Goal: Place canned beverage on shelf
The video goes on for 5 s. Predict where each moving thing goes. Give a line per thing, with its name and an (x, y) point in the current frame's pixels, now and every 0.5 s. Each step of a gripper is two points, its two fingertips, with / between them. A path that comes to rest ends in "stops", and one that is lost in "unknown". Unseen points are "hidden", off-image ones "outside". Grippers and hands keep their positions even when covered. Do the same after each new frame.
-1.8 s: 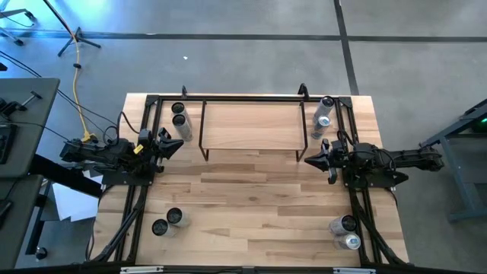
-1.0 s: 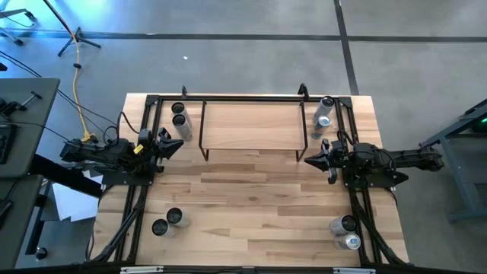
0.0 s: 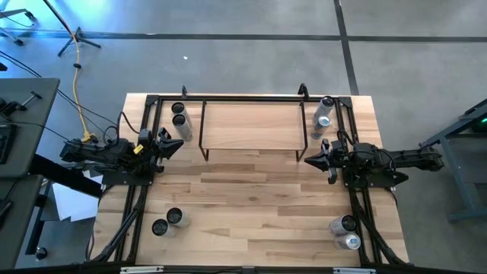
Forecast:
robot's right gripper: (304, 160)/(304, 160) (331, 132)/(331, 132) (324, 119)/(324, 117) (304, 119)/(308, 112) (299, 133)/(303, 124) (312, 177)/(313, 169) (305, 184)/(305, 173) (306, 188)/(310, 175) (319, 198)/(329, 187) (341, 215)/(355, 204) (344, 227)/(359, 216)

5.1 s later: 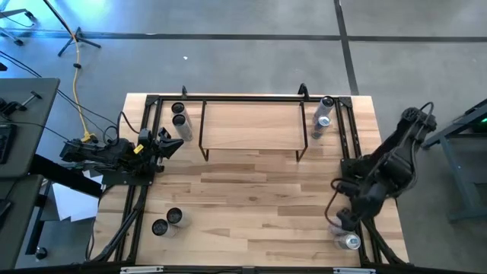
silver beverage can: (342, 225) (342, 225) hidden hidden hidden hidden hidden hidden (282, 150) (279, 148) (272, 142)
robot's left gripper: (183, 142)/(183, 142) (183, 142)/(183, 142) (183, 142)/(183, 142) (183, 142)/(183, 142) (183, 142)/(183, 142) (183, 142)/(183, 142) (183, 142)/(183, 142) (181, 140)/(181, 140) (174, 131)/(173, 131) (170, 129)/(168, 130) (190, 117)/(190, 127)
robot's right gripper: (346, 230)/(360, 218) (343, 232)/(360, 218) (343, 231)/(360, 217) (339, 230)/(358, 218) (340, 233)/(358, 220) (341, 231)/(354, 222) (345, 223)/(355, 215) (315, 189)/(323, 185) (290, 157)/(295, 152) (287, 154)/(292, 148) (278, 148)/(280, 140)

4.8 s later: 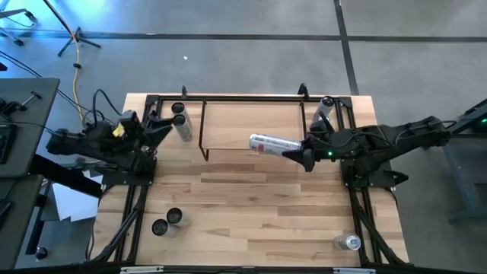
silver beverage can: (276, 146) (266, 136) (266, 139) (266, 142) (266, 144) (260, 150) (251, 156) (249, 158) (248, 158) (242, 149) (229, 128)
robot's left gripper: (177, 121)/(175, 127) (208, 125)/(208, 135) (212, 123)/(214, 133) (221, 122)/(225, 136) (224, 127)/(228, 146) (228, 132)/(231, 155) (238, 148)/(241, 169) (245, 152)/(248, 172) (245, 157)/(247, 165) (234, 151)/(236, 159) (224, 126)/(225, 133)
robot's right gripper: (283, 152)/(287, 146) (274, 144)/(277, 134) (275, 147)/(277, 137) (276, 148)/(278, 138) (276, 149)/(278, 140) (269, 156)/(272, 144) (258, 161)/(260, 148) (258, 162)/(259, 149) (259, 163)/(259, 149) (259, 143)/(262, 127) (267, 133)/(272, 118)

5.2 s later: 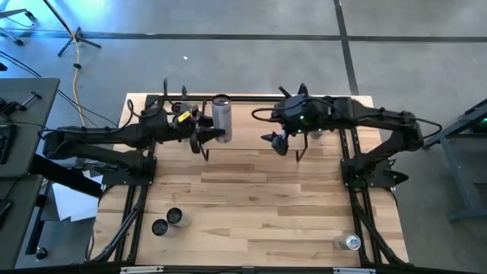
silver beverage can: (222, 119) (224, 104) (222, 97) (224, 100) (221, 96) (226, 101) (228, 104) (227, 106) stops
robot's left gripper: (223, 121)/(223, 127) (219, 105)/(225, 110) (218, 102)/(225, 105) (221, 106)/(229, 107) (216, 101)/(225, 101) (220, 106)/(229, 107) (222, 109)/(232, 112) (221, 111)/(232, 113) (221, 112)/(231, 114) stops
robot's right gripper: (261, 137)/(267, 122) (249, 136)/(256, 124) (249, 134)/(256, 122) (255, 126)/(263, 114) (257, 129)/(264, 116) (252, 122)/(260, 110) stops

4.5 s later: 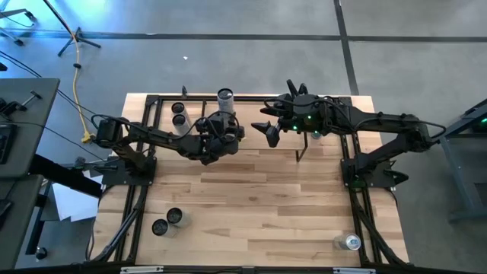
robot's left gripper: (222, 113)/(232, 114) (222, 114)/(234, 116) (221, 116)/(236, 120) (212, 117)/(229, 122) (207, 116)/(222, 128) (199, 113)/(212, 126) (188, 103)/(203, 113) (197, 102)/(204, 106) (196, 112)/(196, 112) (194, 114)/(194, 114) (202, 119)/(202, 119)
robot's right gripper: (252, 124)/(260, 111) (252, 124)/(260, 111) (252, 124)/(260, 111) (252, 124)/(260, 111) (242, 117)/(252, 111) (241, 115)/(249, 108) (237, 115)/(237, 115) (243, 118)/(243, 118) stops

